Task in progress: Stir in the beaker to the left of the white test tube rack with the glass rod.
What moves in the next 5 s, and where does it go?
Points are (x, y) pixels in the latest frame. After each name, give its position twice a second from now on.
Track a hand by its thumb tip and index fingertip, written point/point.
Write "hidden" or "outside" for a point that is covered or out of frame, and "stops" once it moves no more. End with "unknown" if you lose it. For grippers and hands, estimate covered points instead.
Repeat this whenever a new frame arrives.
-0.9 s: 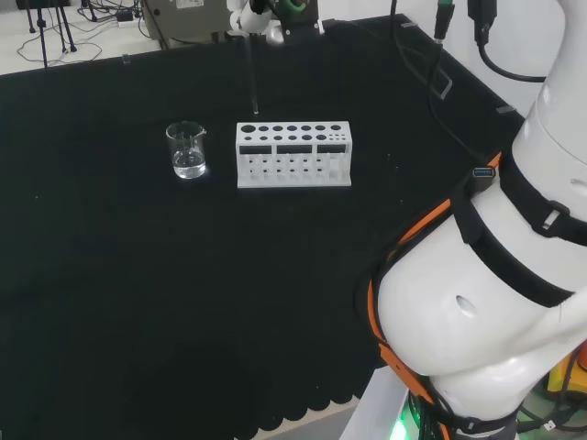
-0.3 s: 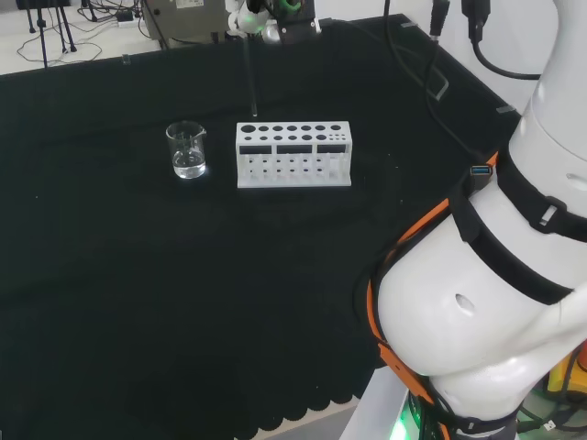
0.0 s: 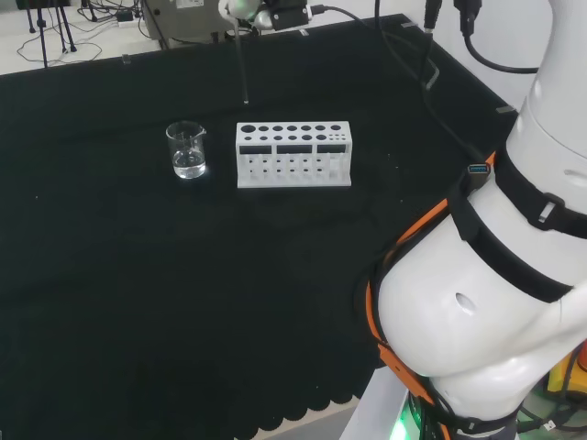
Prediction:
glass rod: (240, 50) (208, 59) (175, 46) (168, 60) (168, 63) (175, 75) (183, 90) (181, 99) (179, 109) (172, 115) (182, 109)
five-fingered robot hand: (238, 16)/(229, 16) (207, 22)/(198, 22) (173, 8)/(164, 9) (167, 22)/(158, 23) (167, 26)/(159, 27) (174, 38)/(166, 40) (183, 53)/(175, 56) (182, 63)/(173, 66) (180, 73)/(171, 77) (174, 78)/(164, 82) (183, 73)/(174, 77)

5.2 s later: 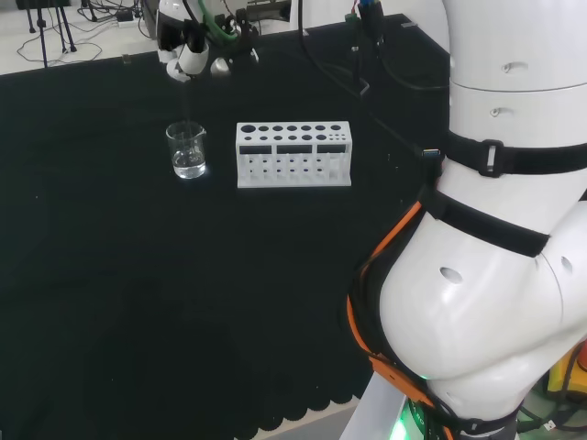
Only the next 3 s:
glass rod: (186, 107) (175, 115) (184, 104) (184, 99) (179, 99) (178, 100) (192, 105)
five-fingered robot hand: (187, 71)/(178, 75) (177, 79)/(167, 82) (185, 66)/(175, 69) (186, 61)/(176, 64) (182, 61)/(172, 65) (181, 63)/(172, 66) (195, 68)/(185, 71)

